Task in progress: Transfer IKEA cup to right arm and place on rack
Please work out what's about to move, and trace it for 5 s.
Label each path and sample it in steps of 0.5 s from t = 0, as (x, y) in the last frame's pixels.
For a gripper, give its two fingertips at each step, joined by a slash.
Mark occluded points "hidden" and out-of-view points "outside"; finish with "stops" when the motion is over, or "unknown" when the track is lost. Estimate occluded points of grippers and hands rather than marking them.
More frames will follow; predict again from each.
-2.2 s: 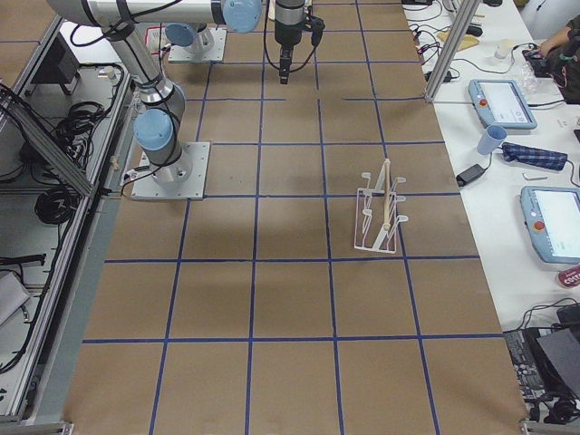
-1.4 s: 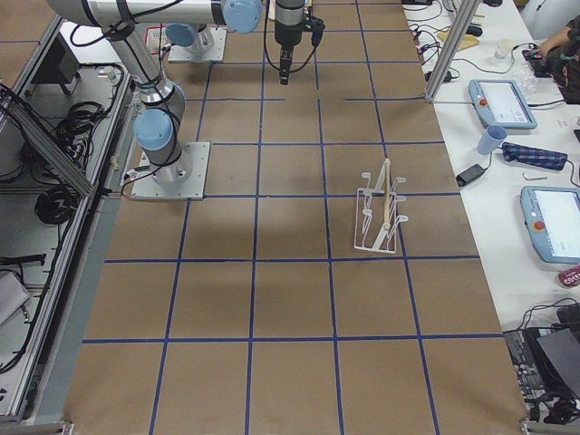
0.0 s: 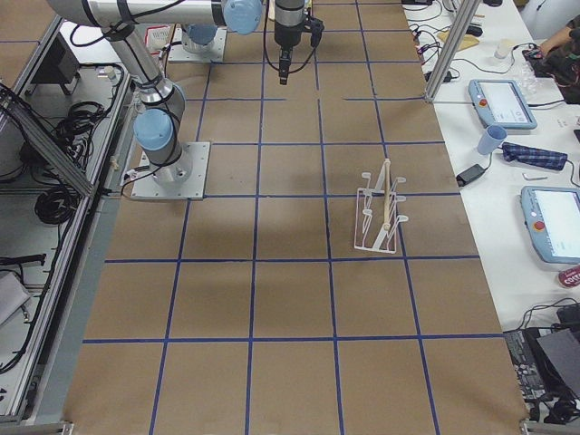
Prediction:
robot's right gripper: (286, 65)/(283, 84) (288, 64)/(285, 82) (305, 43)/(303, 68) (316, 4)/(314, 34) outside/(310, 24) outside/(310, 21) stops

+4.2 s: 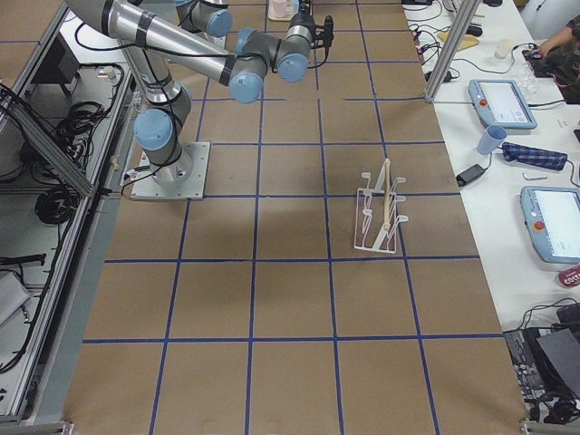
robot's left gripper: outside outside outside outside outside (324, 8)/(324, 7) (322, 11)/(322, 10) (318, 8)/(318, 7) (316, 8)/(316, 8) (315, 8)/(316, 7) (314, 9)/(316, 2)

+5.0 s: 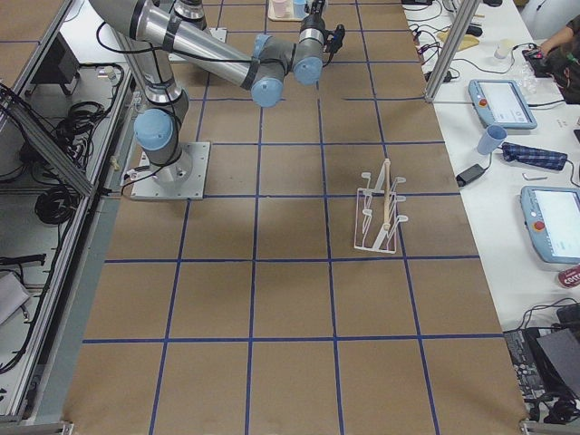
pale grey IKEA cup: (316, 4) (319, 8) (322, 11) (324, 22) (321, 59) (319, 96) (332, 122) (351, 144) (362, 158) (362, 166) (362, 173)
robot's left gripper: (314, 10)/(316, 1) (314, 11)/outside outside outside outside outside outside outside outside outside outside
robot's right gripper: outside/(314, 9) outside/(317, 7) outside/(328, 8) (326, 13)/(320, 32) (318, 48)/(313, 67) (317, 85)/(317, 102) (332, 113)/(337, 129) (353, 132)/(360, 146) (358, 148)/(366, 163) (359, 155)/(366, 171) (359, 160)/(366, 176)

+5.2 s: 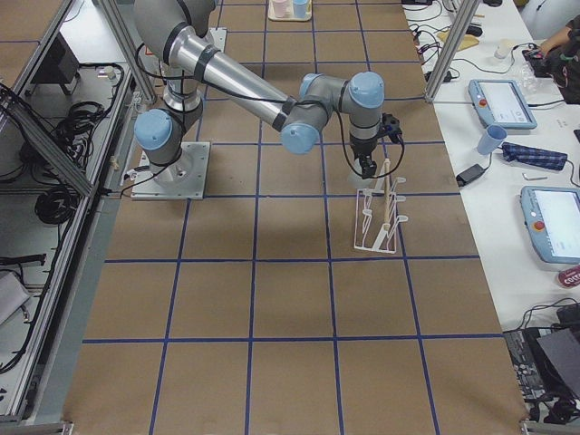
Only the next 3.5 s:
robot's right gripper: (358, 162)/(365, 178) (357, 169)/(363, 184) (356, 170)/(363, 189) (356, 158)/(365, 181) (339, 114)/(343, 138) (317, 70)/(319, 90) (293, 63)/(295, 80) (287, 61)/(288, 79)

